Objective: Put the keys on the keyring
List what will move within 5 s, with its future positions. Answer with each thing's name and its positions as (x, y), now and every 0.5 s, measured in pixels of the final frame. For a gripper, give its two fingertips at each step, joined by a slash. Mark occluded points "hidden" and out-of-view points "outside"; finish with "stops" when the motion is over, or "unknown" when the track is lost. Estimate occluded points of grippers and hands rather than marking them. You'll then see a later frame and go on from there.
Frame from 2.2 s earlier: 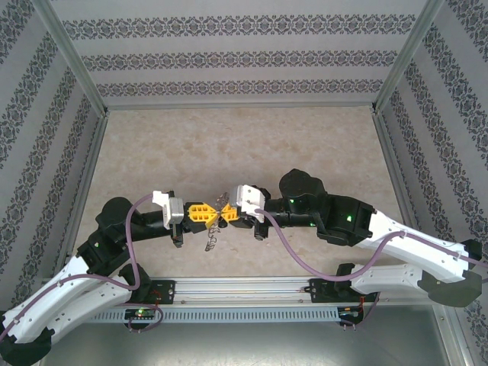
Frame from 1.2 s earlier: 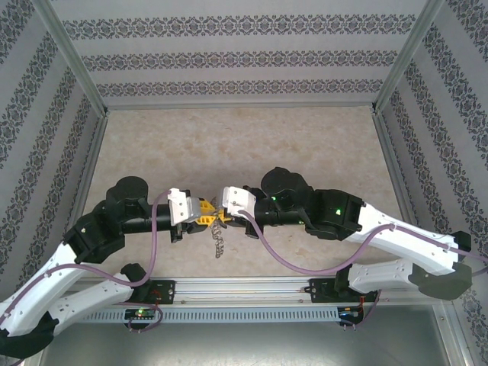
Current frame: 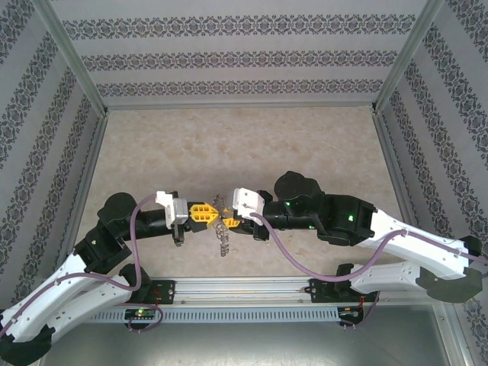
robot's right gripper: (224, 221)/(225, 213) (223, 220)/(224, 211) (222, 217)/(223, 213) (221, 216)/(222, 213) (223, 214)/(223, 214) (223, 213)/(223, 213) (223, 214)/(223, 213) (227, 218)/(228, 209) (228, 213)/(228, 212) stops

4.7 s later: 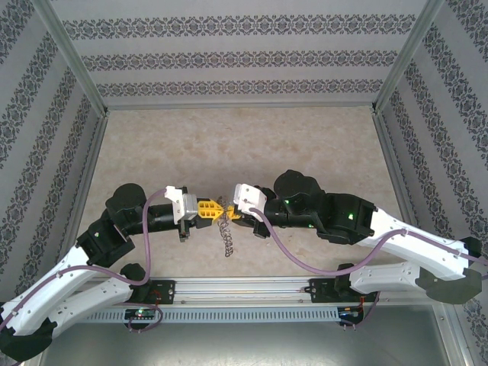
metal disc with keyrings: (225, 226) (225, 227) (225, 227) (223, 228) (220, 230) (217, 231) (210, 237) (211, 237) (215, 236) (220, 235) (221, 234)
key with black tag: (228, 216) (227, 217) (227, 219) (226, 219) (226, 219) (226, 220) (224, 220) (224, 223) (224, 227) (224, 229) (226, 226)
robot's right gripper: (229, 213)/(229, 211) (232, 213)/(233, 210) (235, 217)/(237, 209) (230, 220)/(231, 214) (229, 216)/(229, 216) (225, 215)/(226, 214) (222, 218)/(223, 217) (222, 220)/(222, 220) (226, 219)/(226, 219) (229, 228)/(230, 212) (223, 232)/(224, 218)

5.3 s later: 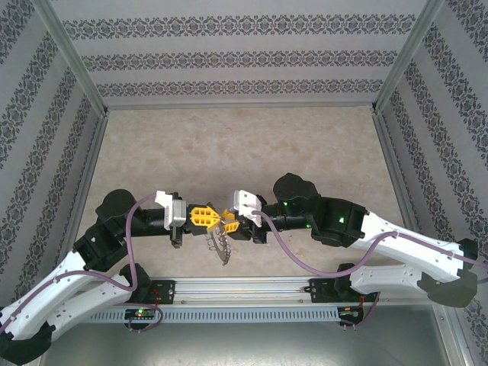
metal disc with keyrings: (217, 234) (223, 232) (226, 232) (228, 224) (242, 185) (246, 162) (248, 164) (254, 175) (261, 187) stops
key with black tag: (226, 222) (228, 218) (230, 213) (233, 207) hidden hidden hidden hidden (268, 211) stops
robot's left gripper: (221, 219)/(221, 220) (220, 217)/(220, 218) (221, 217)/(221, 218) (220, 207)/(223, 220) (207, 197)/(219, 218) (207, 192)/(225, 217) (207, 190)/(226, 214) (210, 189)/(230, 213) (212, 188)/(231, 212) (210, 186)/(231, 207) (166, 179)/(193, 182)
robot's right gripper: (221, 229)/(222, 220) (229, 220)/(229, 219) (231, 214)/(231, 213) (234, 207)/(234, 206) (249, 172)/(250, 171) (252, 145)/(252, 144) (254, 158)/(255, 158) (264, 185)/(264, 185) (272, 202)/(275, 201) (272, 190)/(296, 180) (313, 182)/(341, 181)

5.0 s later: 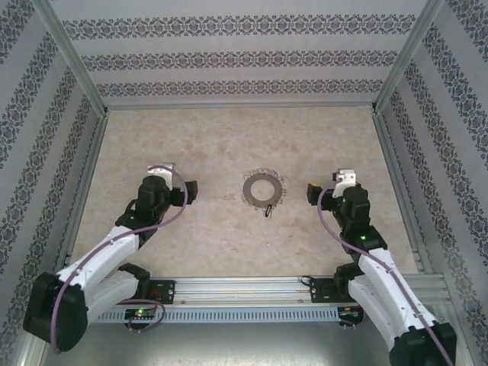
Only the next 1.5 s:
robot's left gripper: (165, 179)/(192, 181) (140, 171)/(167, 169) (141, 178)/(166, 176) (142, 173)/(168, 172)
robot's right gripper: (314, 183)/(342, 182) (320, 183)/(346, 184) (312, 173)/(338, 173) (314, 167)/(339, 167)

